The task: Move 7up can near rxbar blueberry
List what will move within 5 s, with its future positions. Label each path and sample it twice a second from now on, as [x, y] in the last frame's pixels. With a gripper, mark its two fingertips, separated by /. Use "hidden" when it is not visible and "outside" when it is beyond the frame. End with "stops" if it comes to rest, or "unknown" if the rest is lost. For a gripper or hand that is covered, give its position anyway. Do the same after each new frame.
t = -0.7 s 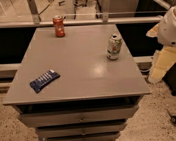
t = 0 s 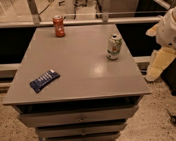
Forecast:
green and white 7up can: [114, 47] [114, 47] [114, 47] [114, 47] [114, 47] [114, 45] [114, 43] [113, 43] [100, 46] [82, 49] [71, 54]
robot gripper: [148, 79]/[147, 33] [139, 74]/[141, 34] [129, 69]/[136, 34] [120, 64]/[129, 36] [112, 61]/[120, 40] [110, 58]/[117, 41] [109, 54]/[115, 41] [107, 52]/[112, 42] [95, 56]/[100, 44] [78, 59]/[83, 47] [68, 64]/[71, 51]

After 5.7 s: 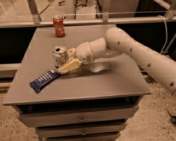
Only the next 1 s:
robot gripper: [59, 71]/[61, 56] [59, 72]/[60, 55] [61, 75]/[61, 50]

